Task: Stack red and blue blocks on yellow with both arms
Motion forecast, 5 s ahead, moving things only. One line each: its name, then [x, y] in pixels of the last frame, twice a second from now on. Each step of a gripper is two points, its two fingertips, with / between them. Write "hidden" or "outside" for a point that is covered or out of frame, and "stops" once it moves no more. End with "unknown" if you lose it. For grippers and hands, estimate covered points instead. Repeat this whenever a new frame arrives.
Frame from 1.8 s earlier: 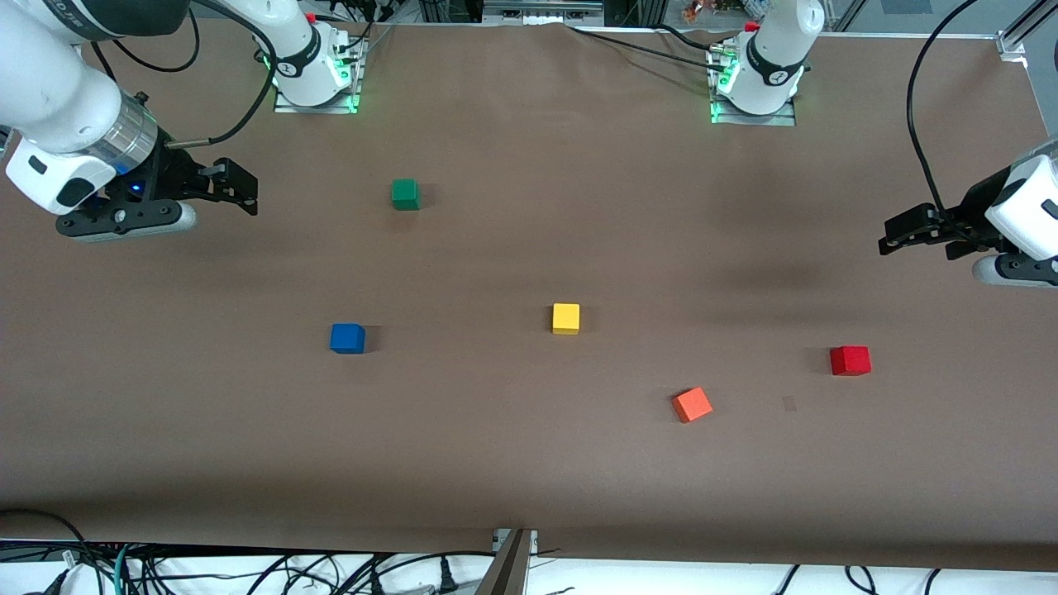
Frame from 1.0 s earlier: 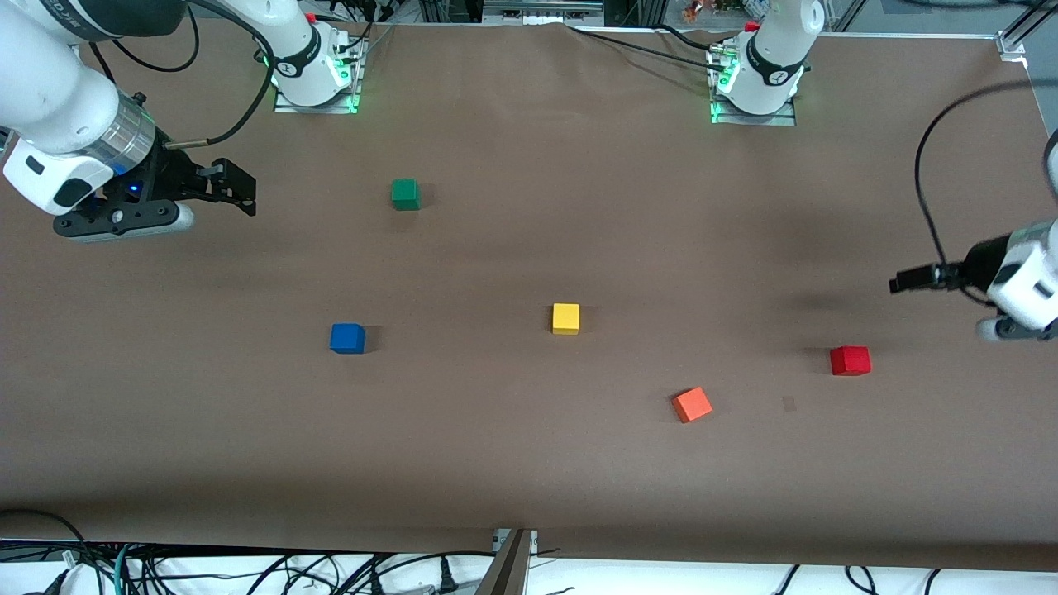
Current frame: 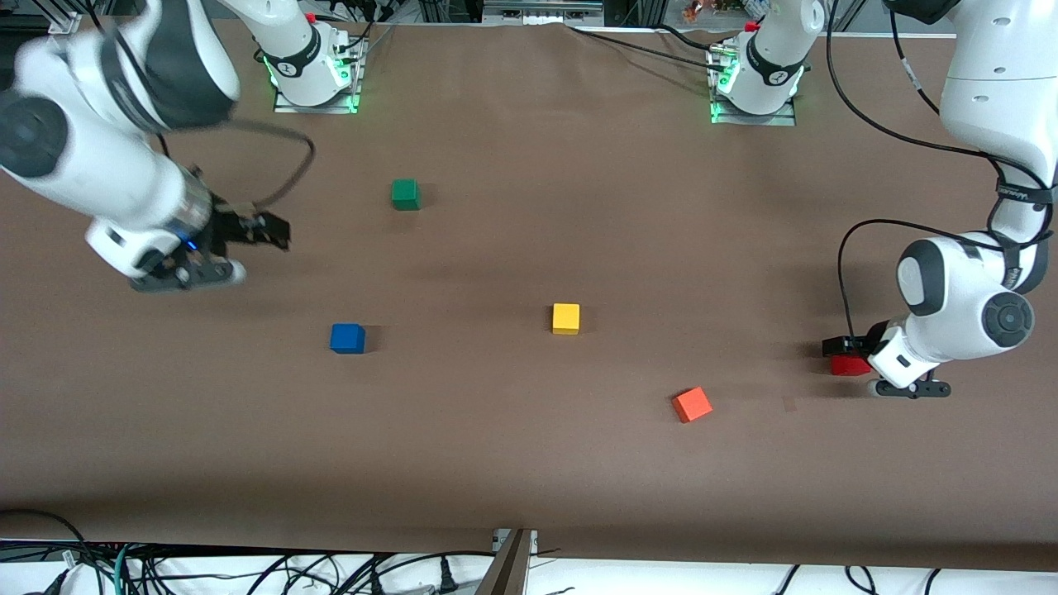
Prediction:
red block: [850, 360] [848, 368] [821, 374] [733, 356] [619, 316] [571, 297] [575, 290] [572, 299] [569, 308] stops
blue block: [347, 339] [347, 339] [347, 339] [347, 339] [349, 345] [350, 342] [374, 335] [379, 335] [384, 334] [391, 329] [399, 324]
robot's left gripper: [826, 352]/[869, 353] [834, 358]/[860, 358] [806, 366]/[834, 367] [729, 350]/[757, 348] [603, 307]/[631, 305] [552, 289]/[578, 287] [548, 286]/[575, 286] [550, 301]/[576, 302] stops
robot's right gripper: [223, 249]/[280, 242] [294, 313]/[340, 311] [324, 330]/[368, 328] [332, 345]/[370, 342] [340, 353]/[365, 350] [336, 350]/[365, 346] [361, 343]/[390, 339] [373, 340]/[402, 337] [371, 340]/[401, 337] [376, 335]/[405, 333] [386, 329]/[415, 327]

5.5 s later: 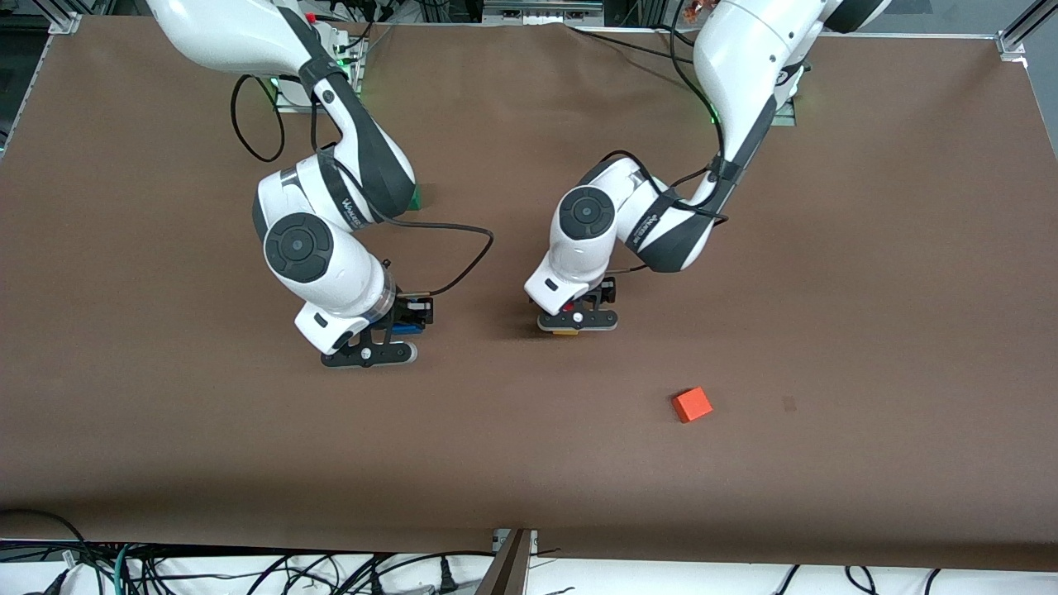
blue block: [403, 321] [437, 306] [510, 283] [560, 283] [567, 299] stops
robot's left gripper: [547, 304]/[590, 304] [679, 342]/[734, 327] [861, 291]/[923, 283] [872, 272]/[936, 270] [870, 276]/[933, 275] stops
robot's right gripper: [390, 326]/[419, 325] [420, 311]/[449, 311] [510, 279]/[538, 282] [544, 295]/[573, 296] [554, 308]/[583, 308] [552, 312]/[580, 312] [552, 312]/[580, 312] [546, 311]/[588, 310] [537, 306]/[585, 307] [475, 279]/[530, 284] [351, 249]/[410, 249]

